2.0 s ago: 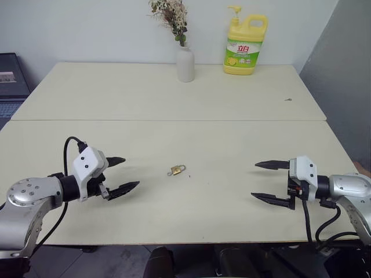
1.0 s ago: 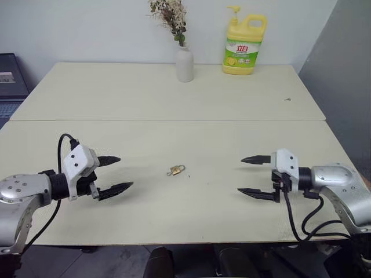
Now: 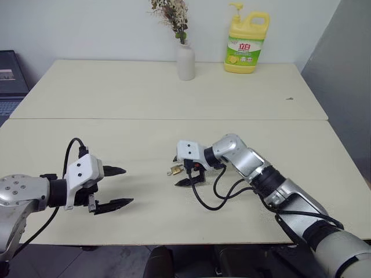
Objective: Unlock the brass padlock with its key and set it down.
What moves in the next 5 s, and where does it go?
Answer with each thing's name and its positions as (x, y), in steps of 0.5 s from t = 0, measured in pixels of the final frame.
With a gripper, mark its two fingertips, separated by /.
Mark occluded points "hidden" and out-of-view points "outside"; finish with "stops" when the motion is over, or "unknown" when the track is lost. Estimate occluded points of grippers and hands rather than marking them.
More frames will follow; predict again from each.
brass padlock: (177, 170) (177, 170) (179, 169) (194, 154) (209, 140) (211, 133) (205, 131) (205, 132) (205, 133) (207, 135) (208, 136)
small silver key: (169, 174) (169, 174) (170, 172) (184, 155) (198, 139) (199, 133) (194, 131) (194, 132) (194, 132) (194, 134) (195, 135)
left gripper: (126, 171)/(134, 199) (127, 170)/(135, 198) (133, 165)/(142, 192) (152, 151)/(160, 176) (170, 137)/(178, 159) (182, 127)/(191, 147) (189, 124)/(197, 140) (191, 125)/(195, 134) (195, 131)/(197, 133) (196, 134)/(197, 136) (197, 135)/(198, 136)
right gripper: (173, 161)/(174, 185) (171, 161)/(173, 181) (174, 166)/(175, 174) (189, 150)/(189, 159) (204, 133)/(204, 144) (205, 126)/(205, 138) (200, 124)/(200, 135) (199, 125)/(200, 136) (200, 126)/(200, 137) (201, 128)/(201, 139) (202, 129)/(202, 140)

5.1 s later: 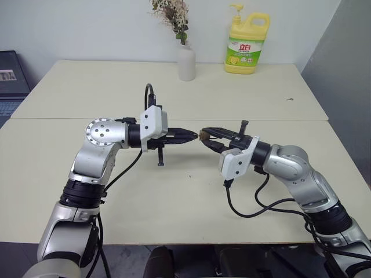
brass padlock: (208, 136) (208, 136) (207, 136) (207, 136) (207, 136) (207, 137) (207, 136) (205, 136) (205, 139) (204, 145) (205, 148)
left gripper: (198, 135)/(198, 137) (197, 134)/(199, 140) (196, 133)/(201, 143) (198, 131)/(204, 143) (204, 132)/(209, 137) (204, 134)/(208, 138) (202, 134)/(205, 137) (200, 133)/(203, 137) (200, 137)/(203, 140) (199, 143)/(202, 146) (201, 145)/(203, 148)
right gripper: (202, 129)/(202, 140) (201, 129)/(201, 141) (200, 130)/(200, 141) (200, 130)/(200, 141) (200, 130)/(200, 142) (203, 130)/(203, 145) (215, 130)/(212, 150) (210, 135)/(210, 138) (207, 136)/(207, 137) (210, 139)/(210, 141) (208, 147)/(208, 149)

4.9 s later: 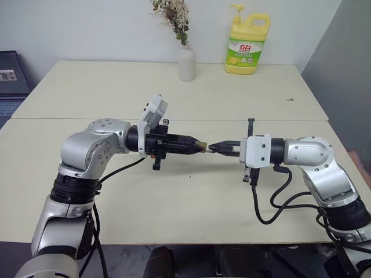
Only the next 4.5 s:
brass padlock: (205, 148) (205, 148) (203, 144) (202, 141) (202, 145) (200, 152) (198, 159) (194, 170) (190, 173) (185, 176)
left gripper: (201, 145)/(203, 148) (201, 144)/(203, 147) (199, 139)/(202, 143) (198, 137)/(200, 140) (198, 140)/(201, 143) (197, 148)/(199, 151) (195, 156)/(198, 158) (191, 164)/(195, 168) (181, 154)/(187, 166) (172, 144)/(180, 165)
right gripper: (208, 146)/(208, 148) (208, 153)/(208, 156) (209, 160)/(209, 162) (206, 156)/(206, 158) (208, 150)/(208, 154) (216, 149)/(216, 166) (225, 148)/(223, 177) (229, 150)/(227, 186) (226, 154)/(226, 190) (224, 159)/(225, 195)

